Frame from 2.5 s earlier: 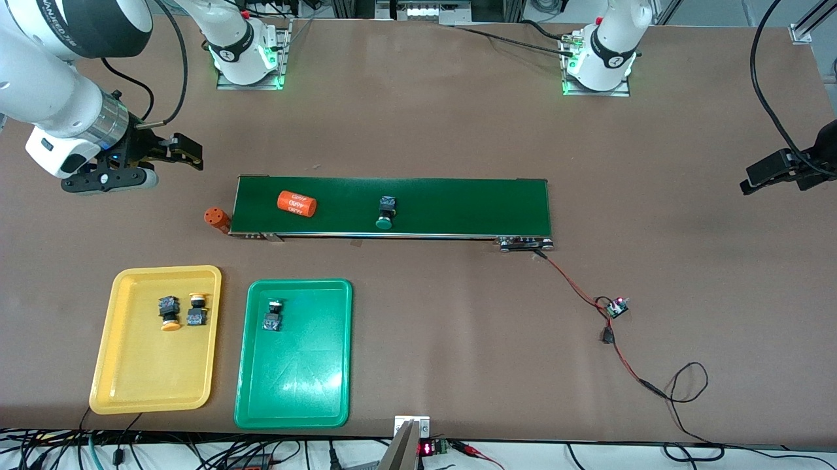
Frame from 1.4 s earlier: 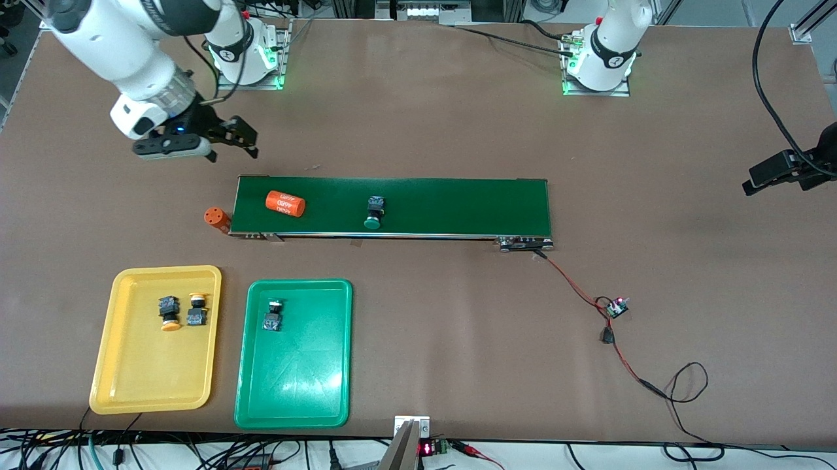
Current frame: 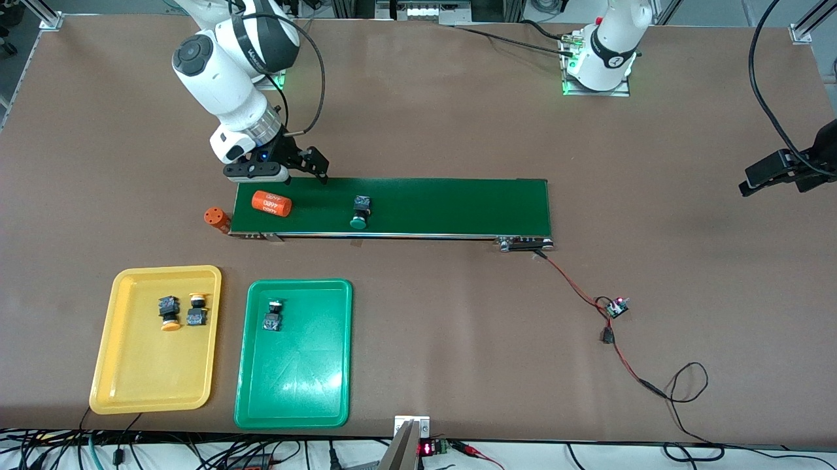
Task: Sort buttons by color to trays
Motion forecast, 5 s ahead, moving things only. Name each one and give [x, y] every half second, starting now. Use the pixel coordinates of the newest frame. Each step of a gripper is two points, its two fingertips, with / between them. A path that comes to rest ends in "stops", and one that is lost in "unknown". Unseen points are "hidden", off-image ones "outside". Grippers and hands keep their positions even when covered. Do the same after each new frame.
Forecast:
green push button: [360, 213] [354, 213] [349, 213] [345, 213] [340, 213] [335, 213] [330, 213] [325, 213] [310, 218] [281, 242] [278, 274]
orange cylinder: [271, 204] [265, 204] [260, 204] [256, 204] [251, 204] [246, 204] [241, 204] [236, 204] [225, 212] [203, 234] [196, 235]
robot's right gripper: [289, 182]/[323, 182] [284, 189]/[320, 185] [278, 188]/[314, 185] [281, 187]/[317, 188] [304, 193]/[339, 195] [311, 208]/[345, 212] [308, 211]/[343, 215] [314, 215]/[334, 217] [304, 217]/[320, 218] [264, 239]/[282, 236] [271, 289]/[288, 283]

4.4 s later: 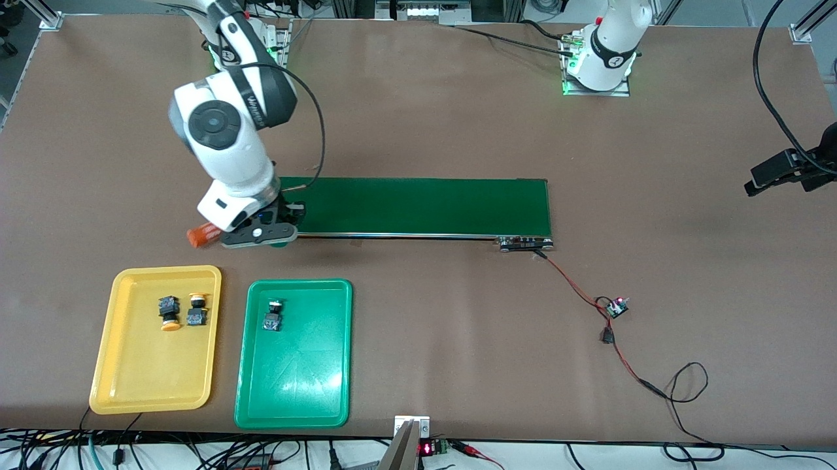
green push button: [282, 234] [276, 269] [285, 293] [295, 318] [305, 341] stops
robot's left gripper: [748, 191]/[800, 187] [748, 191]/[801, 187] [748, 191]/[801, 187] [748, 191]/[801, 187] [762, 191]/[814, 186] [756, 193]/[808, 188] [757, 193]/[809, 188] [749, 189]/[801, 185] [737, 184]/[789, 181] [736, 182]/[789, 180] [731, 180]/[783, 178]
robot's right gripper: [271, 233]/[289, 231] [268, 277]/[285, 272] [277, 323]/[293, 316] [291, 339]/[307, 332] [289, 345]/[312, 335] [275, 343]/[311, 328] [224, 290]/[267, 277] [151, 231]/[201, 224] [79, 192]/[133, 189] [69, 157]/[123, 156] [66, 142]/[122, 141]

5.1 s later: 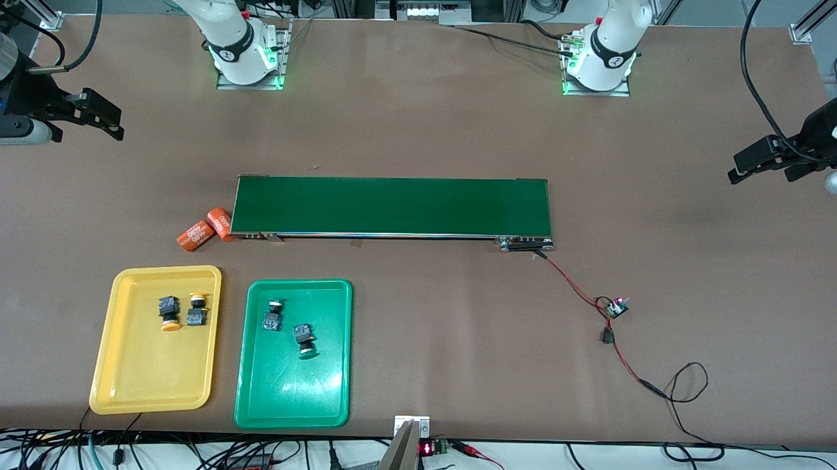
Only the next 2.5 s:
robot's left gripper: [731, 179]/[784, 177] [728, 181]/[780, 179] [713, 165]/[763, 163] [715, 159]/[767, 158] stops
robot's right gripper: [63, 138]/[119, 136] [80, 163]/[134, 161] [87, 169]/[141, 165] [65, 167]/[119, 165] [49, 167]/[104, 165] [45, 165]/[99, 166]

